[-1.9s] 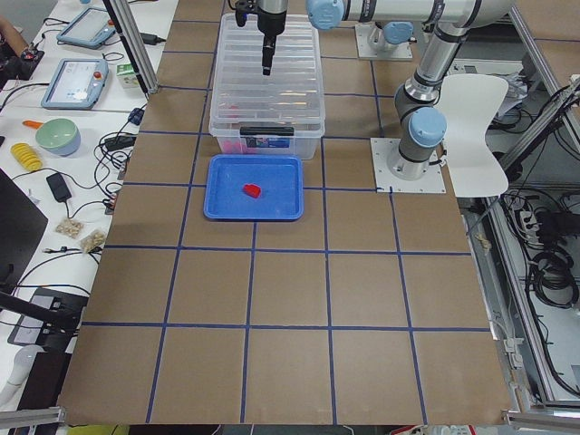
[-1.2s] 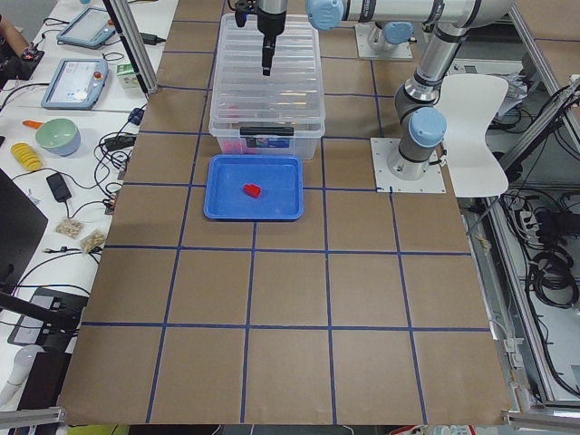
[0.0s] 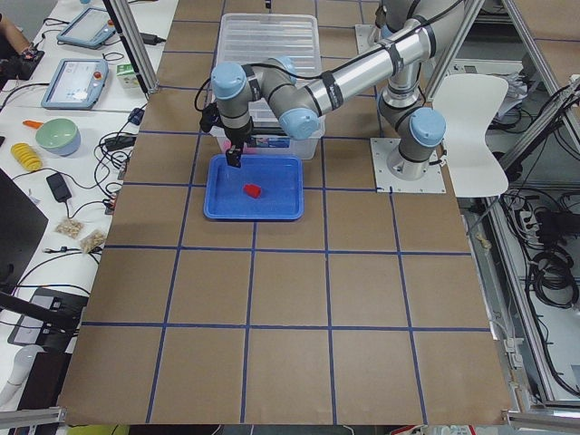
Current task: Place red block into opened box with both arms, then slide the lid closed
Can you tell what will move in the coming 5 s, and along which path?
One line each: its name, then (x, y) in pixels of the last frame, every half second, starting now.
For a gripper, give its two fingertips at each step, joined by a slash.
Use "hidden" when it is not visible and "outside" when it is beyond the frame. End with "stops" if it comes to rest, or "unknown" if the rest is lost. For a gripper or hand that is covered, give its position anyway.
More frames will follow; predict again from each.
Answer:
red block: (252, 190) (252, 190) (252, 190) (252, 190) (252, 190) (250, 187) (247, 171) (250, 137) (253, 104) (259, 112) (264, 120)
clear ribbed plastic lid: (268, 69) (268, 68) (268, 68) (268, 65) (268, 62) (268, 58) (268, 51) (269, 44) (269, 37) stops
robot's left gripper: (239, 165)/(248, 143) (240, 188)/(250, 168) (245, 195)/(253, 175) (247, 198)/(254, 178) (250, 193)/(253, 185) (249, 192)/(251, 185) (242, 175)/(245, 167) (239, 121)/(241, 114) (251, 108)/(252, 101) (258, 121)/(259, 113) (263, 124)/(265, 117)
robot's right gripper: (271, 9)/outside (270, 17)/(273, 5) (268, 20)/(270, 9) (266, 19)/(267, 7) (265, 16)/(267, 4) (265, 11)/outside (265, 6)/outside (266, 1)/outside outside stops

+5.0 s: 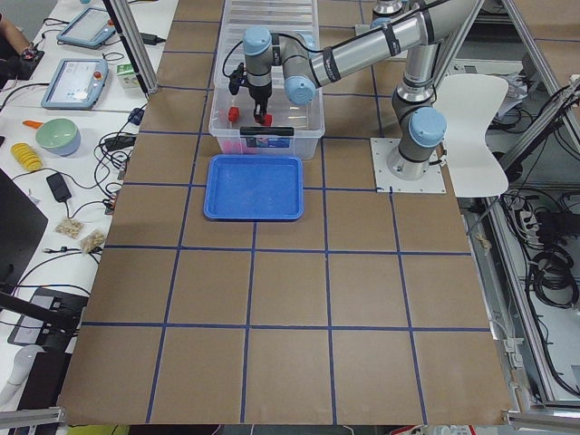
red block: (264, 120) (262, 124) (261, 129) stops
clear ribbed plastic lid: (269, 37) (269, 37) (269, 38) (269, 38) (269, 38) (269, 38) (269, 38) (269, 38) (269, 41) (269, 45) (268, 55)
robot's left gripper: (262, 123)/(264, 116) (266, 129)/(268, 122) (263, 133)/(266, 121) (255, 131)/(260, 113) (251, 113)/(256, 94) (254, 88)/(260, 69) (261, 78)/(266, 59) (263, 77)/(268, 58) stops
robot's right gripper: outside outside outside outside outside outside outside outside outside (271, 1)/outside (269, 8)/outside

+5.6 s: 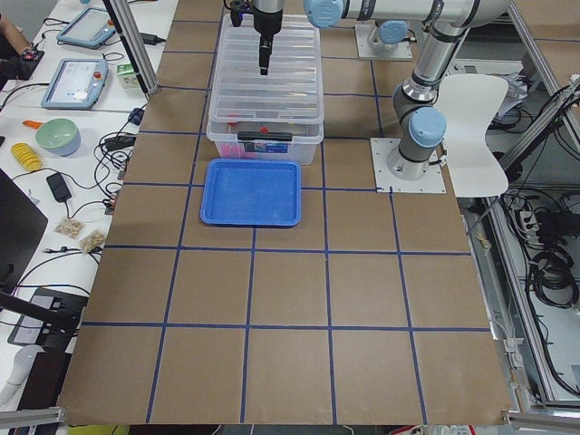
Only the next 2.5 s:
robot's right gripper: (269, 18)/(272, 7) (268, 21)/(272, 10) (263, 9)/outside outside outside outside

